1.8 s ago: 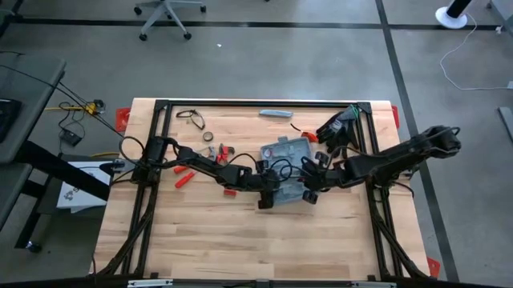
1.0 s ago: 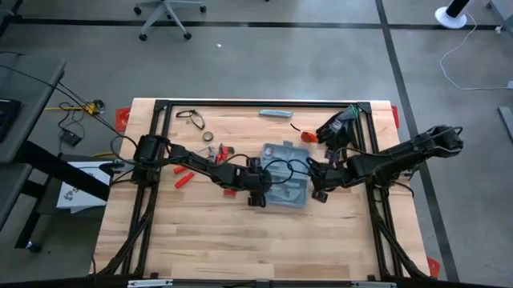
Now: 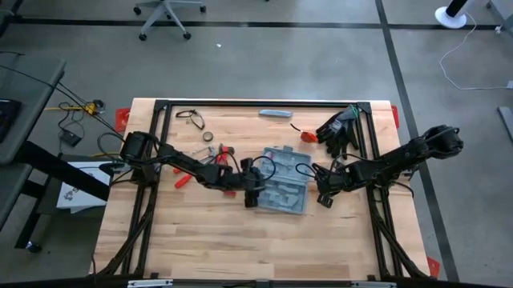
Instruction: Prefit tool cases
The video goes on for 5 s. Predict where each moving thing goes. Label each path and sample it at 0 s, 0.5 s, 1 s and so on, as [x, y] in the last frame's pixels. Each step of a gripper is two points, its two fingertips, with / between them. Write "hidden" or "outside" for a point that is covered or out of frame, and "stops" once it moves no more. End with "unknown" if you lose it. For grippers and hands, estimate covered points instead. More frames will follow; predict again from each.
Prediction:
red bit holder: hidden [314, 187] [294, 192] [283, 197] [283, 198] [286, 198] stops
robot's left gripper: [264, 177]/[266, 187] [265, 175]/[266, 186] [263, 174]/[265, 185] [263, 174]/[265, 185] [265, 174]/[267, 185] [268, 176]/[270, 187] [268, 176]/[269, 187] [276, 184]/[276, 196] [284, 194]/[284, 196] [283, 196]/[283, 196] [283, 199]/[283, 199]
robot's right gripper: [319, 188]/[320, 185] [311, 186]/[313, 183] [289, 193]/[290, 189] [279, 198]/[279, 195] [278, 199]/[279, 196] [282, 199]/[283, 195] [282, 202]/[284, 195] stops

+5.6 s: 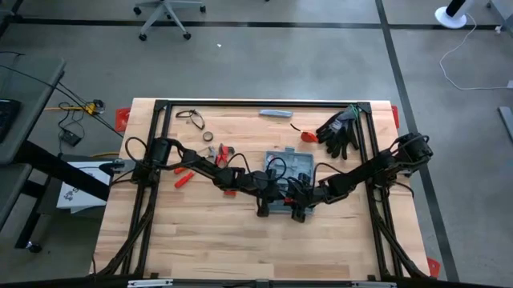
robot's right gripper: [284, 203]/[286, 195] [285, 203]/[286, 195] [285, 203]/[287, 195] [285, 203]/[287, 195] [285, 203]/[287, 195] [286, 203]/[287, 196] [286, 204]/[287, 197] [291, 199]/[293, 191] [294, 203]/[294, 203] stops

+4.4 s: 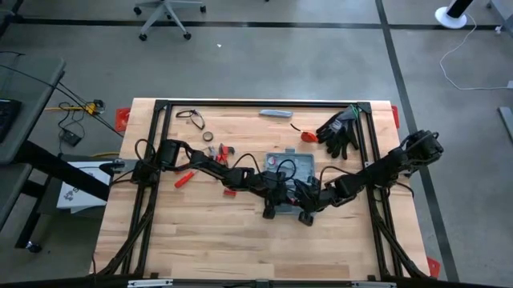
grey plastic tool case: [290, 183] [289, 182] [289, 182] [287, 185] [284, 187] stops
robot's left gripper: [288, 204]/[288, 204] [288, 196]/[288, 196] [287, 193]/[287, 193] [285, 201]/[285, 201] [284, 202]/[284, 202] [284, 202]/[284, 202] [285, 203]/[285, 203] [286, 205]/[286, 205] stops

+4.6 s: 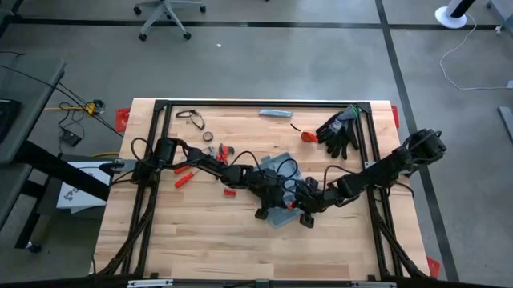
robot's left gripper: [286, 207]/[286, 207] [286, 207]/[286, 207] [286, 207]/[286, 207] [287, 205]/[287, 205] [284, 208]/[284, 208] [283, 208]/[283, 208] [285, 205]/[285, 205] [278, 201]/[278, 201] [259, 202]/[259, 202] [247, 210]/[247, 210] [256, 196]/[256, 196]
robot's right gripper: [292, 205]/[292, 205] [289, 208]/[289, 208] [291, 207]/[291, 207] [289, 209]/[289, 209] [289, 208]/[289, 208] [289, 208]/[289, 208] [291, 203]/[291, 203] [296, 193]/[296, 193] [299, 192]/[299, 192] [296, 193]/[296, 193] [292, 198]/[292, 198]

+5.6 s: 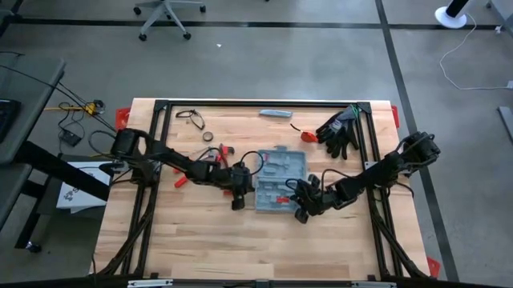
robot's left gripper: [255, 190]/[255, 190] [234, 189]/[234, 189] [231, 186]/[230, 194] [229, 186]/[229, 197] [229, 190]/[229, 194] [234, 189]/[234, 191] [236, 190]/[236, 192] [238, 185]/[238, 194] [239, 191]/[238, 201] [239, 190]/[237, 199] [239, 191]/[239, 195]

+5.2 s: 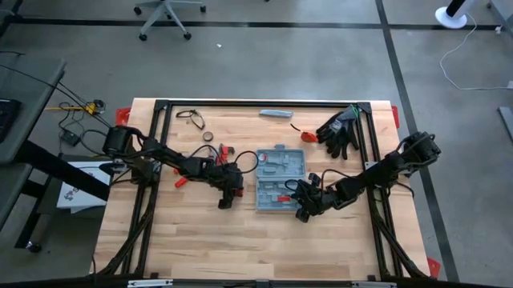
grey plastic tool case: [281, 180] [280, 178] [280, 178] [278, 178] [272, 176] [270, 174] stops
red bit holder: [284, 199] [284, 198] [284, 198] [282, 197] [275, 195] [274, 192] [273, 191] [273, 192] hidden hidden hidden
red bit holder: [237, 191] [238, 186] [246, 185] [257, 186] [263, 190] [262, 191] [261, 192] [259, 192] hidden hidden hidden
robot's left gripper: [240, 190]/[240, 194] [243, 183]/[243, 187] [251, 182]/[251, 186] [263, 181]/[263, 185] [268, 188]/[268, 192] [264, 188]/[265, 192] [263, 190]/[264, 194] [260, 191]/[260, 195] stops
robot's right gripper: [291, 196]/[291, 196] [291, 195]/[291, 195] [290, 194]/[290, 194] [288, 188]/[288, 188] [276, 183]/[276, 183] [275, 180]/[275, 180] [276, 181]/[276, 181] [276, 181]/[276, 181] [269, 190]/[269, 190] [260, 192]/[260, 192] [255, 192]/[255, 192]

